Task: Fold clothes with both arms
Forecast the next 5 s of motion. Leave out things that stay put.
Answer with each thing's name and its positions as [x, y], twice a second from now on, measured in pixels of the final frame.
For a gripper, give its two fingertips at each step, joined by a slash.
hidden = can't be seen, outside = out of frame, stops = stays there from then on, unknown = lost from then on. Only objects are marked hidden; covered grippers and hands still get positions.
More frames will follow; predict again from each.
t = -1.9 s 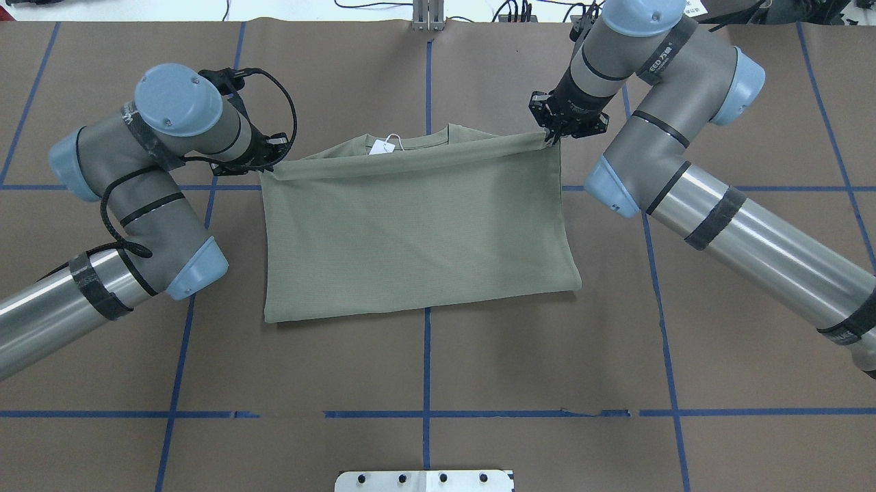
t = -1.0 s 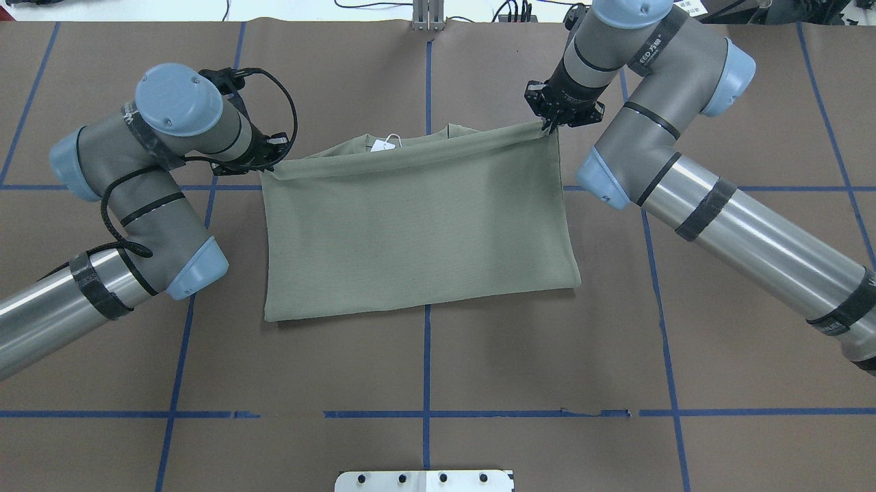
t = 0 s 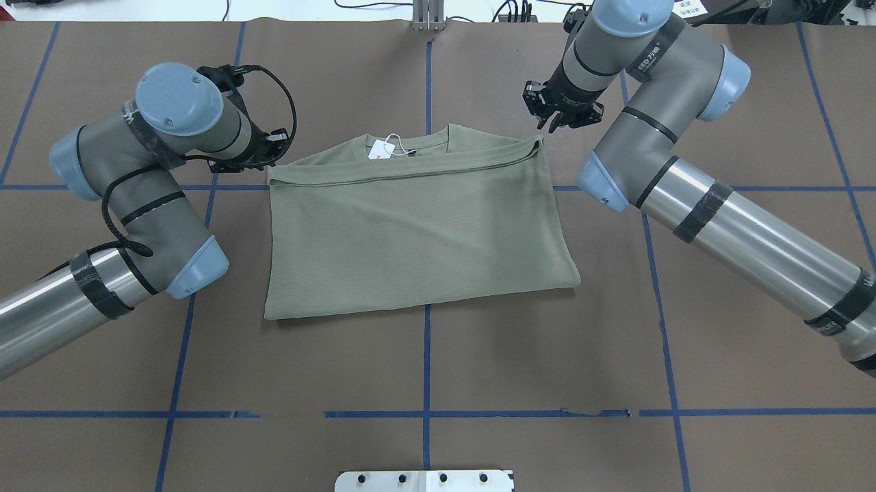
olive green shirt: [418, 224] [418, 224] [418, 224] [418, 224] [418, 224] [418, 224] [425, 228] [440, 236] [454, 243] [495, 282] [537, 322]
robot's left gripper: [265, 164]/[271, 162] [253, 166]/[286, 154] [254, 162]/[301, 145] [256, 159]/[304, 142] [256, 158]/[304, 141] [257, 158]/[305, 141] [260, 157]/[308, 140] [263, 156]/[311, 138] stops
robot's right gripper: [542, 126]/[548, 128] [523, 122]/[563, 135] [536, 167]/[583, 181] [551, 242]/[598, 253] [551, 262]/[587, 269] [560, 270]/[572, 272] [569, 274]/[570, 274] [588, 282]/[589, 282] [638, 322]/[639, 322] [683, 432]/[684, 432] outside

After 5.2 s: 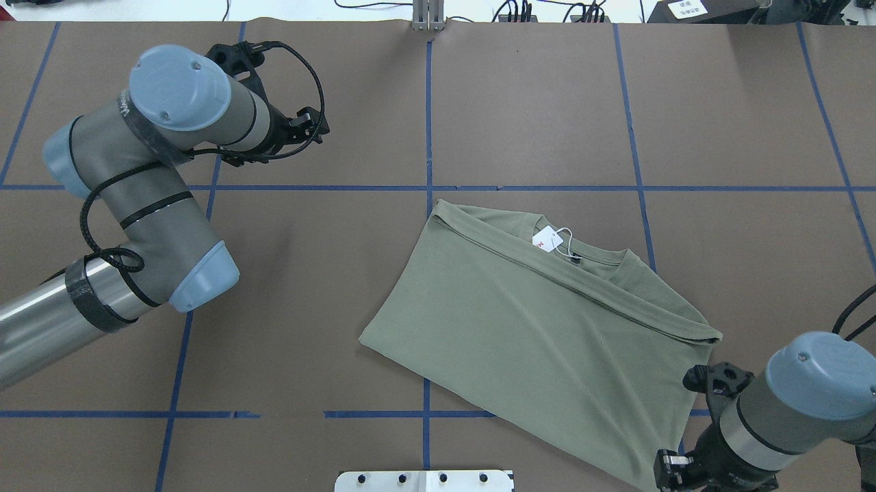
olive green shirt: [550, 335] [550, 335] [550, 335] [550, 335] [550, 335] [550, 335] [543, 329] [529, 315] [496, 287] [464, 259] [440, 237]
robot's left gripper: [269, 156]/[318, 139] [303, 217]/[351, 198] [342, 300]/[389, 275] [351, 328]/[397, 302] [358, 348]/[398, 325] [371, 345]/[391, 333] [380, 328]/[381, 327] [355, 267]/[357, 266] [320, 197]/[322, 196] [333, 131]/[335, 131] [373, 97]/[374, 96]
robot's right gripper: outside [626, 358]/[683, 378] [618, 255]/[670, 282] [617, 235]/[668, 263] stops

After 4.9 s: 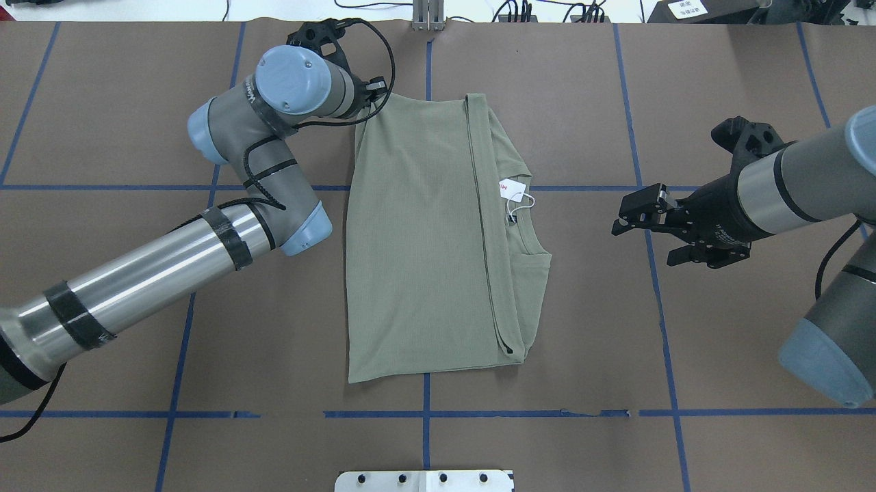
robot's left gripper: [365, 102]/[367, 101] [370, 91]/[378, 89] [326, 84]/[367, 71] [277, 113]/[322, 105] [248, 143]/[299, 135] [241, 159]/[293, 152] [244, 168]/[296, 161] [246, 173]/[298, 165] [247, 175]/[299, 168] [250, 178]/[302, 171] [253, 179]/[305, 172]
robot's right gripper: [615, 230]/[665, 258] [614, 231]/[664, 258] [601, 232]/[652, 256] [562, 245]/[617, 255] [497, 270]/[552, 268] [480, 313]/[532, 304] [480, 329]/[531, 319] [490, 335]/[541, 323] [495, 336]/[546, 324] [520, 336]/[571, 324] [555, 337]/[607, 324]

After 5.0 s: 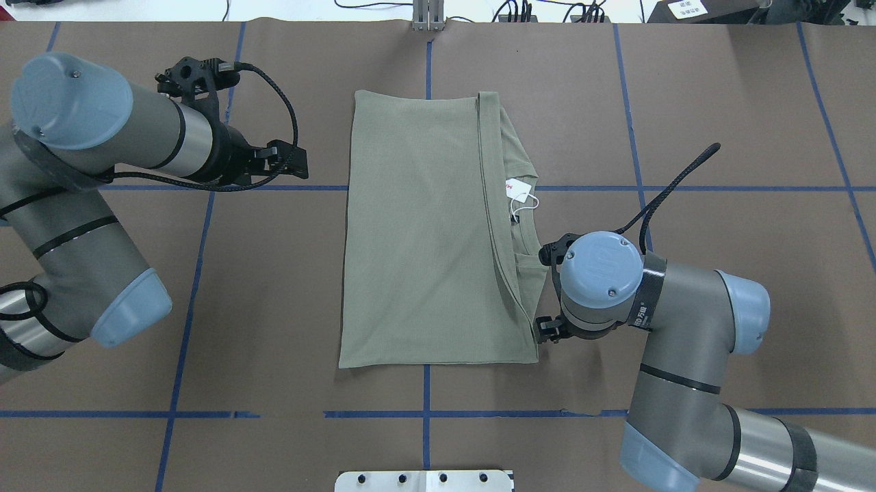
robot's left gripper: [253, 179]/[305, 172] [253, 181]/[304, 174] [252, 182]/[304, 175] [252, 183]/[304, 176] [253, 184]/[304, 177] [256, 188]/[308, 181] [259, 188]/[311, 181] [261, 187]/[313, 180] [262, 184]/[314, 178] [262, 171]/[314, 165] [266, 166]/[319, 160]
robot's right gripper: [555, 336]/[607, 323] [526, 302]/[577, 287] [491, 280]/[541, 265] [492, 279]/[541, 263] [500, 282]/[548, 266] [510, 285]/[558, 270] [538, 280]/[586, 265] [537, 265]/[587, 250] [508, 228]/[556, 211] [492, 206]/[537, 191] [497, 204]/[541, 187]

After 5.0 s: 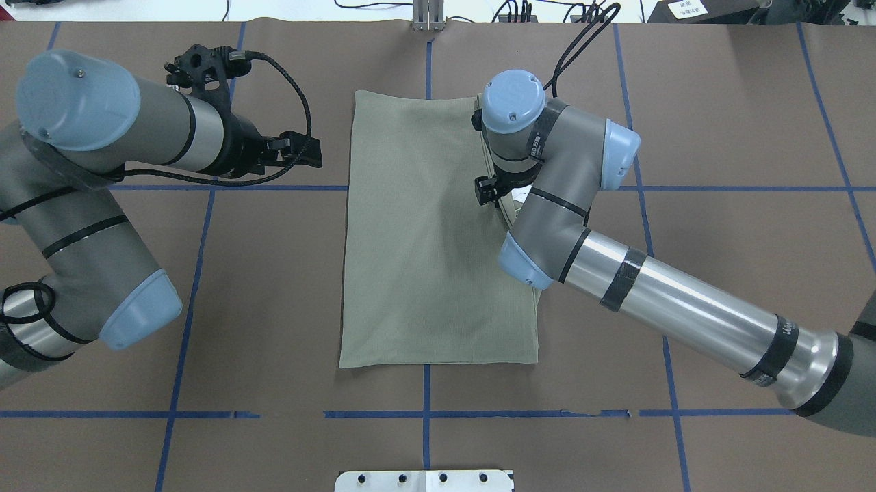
robot's left gripper: [266, 166]/[319, 160] [267, 167]/[320, 161] [270, 166]/[322, 160] [267, 162]/[319, 157] [264, 159]/[317, 154] [265, 159]/[317, 154] [268, 158]/[321, 154] [281, 188]/[333, 177] [318, 277]/[367, 257] [331, 342]/[379, 317] [330, 356]/[376, 332]
robot's right gripper: [498, 203]/[541, 187] [517, 188]/[560, 171] [531, 167]/[575, 151] [500, 146]/[544, 130] [494, 142]/[536, 127] [509, 137]/[551, 122] [534, 121]/[577, 108] [528, 138]/[572, 127] [530, 197]/[580, 188] [523, 229]/[576, 225] [519, 236]/[572, 233]

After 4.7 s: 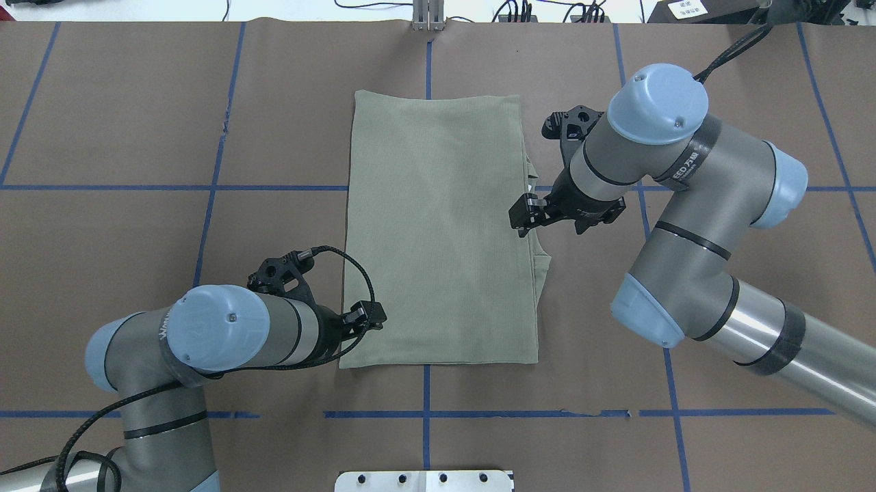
robot's left gripper: [331, 352]/[378, 327] [330, 359]/[376, 335] [336, 358]/[373, 339] [339, 360]/[370, 344] [339, 360]/[368, 345] [348, 358]/[362, 351] [356, 356]/[357, 356] [354, 366]/[355, 365] stops
robot's right gripper: [520, 234]/[572, 231] [519, 237]/[572, 233] [520, 237]/[572, 234] [520, 237]/[572, 234] [520, 237]/[573, 234] [522, 238]/[574, 235] [523, 239]/[575, 237] [502, 283]/[556, 290] [507, 340]/[559, 358] [504, 363]/[554, 385] [500, 352]/[549, 374]

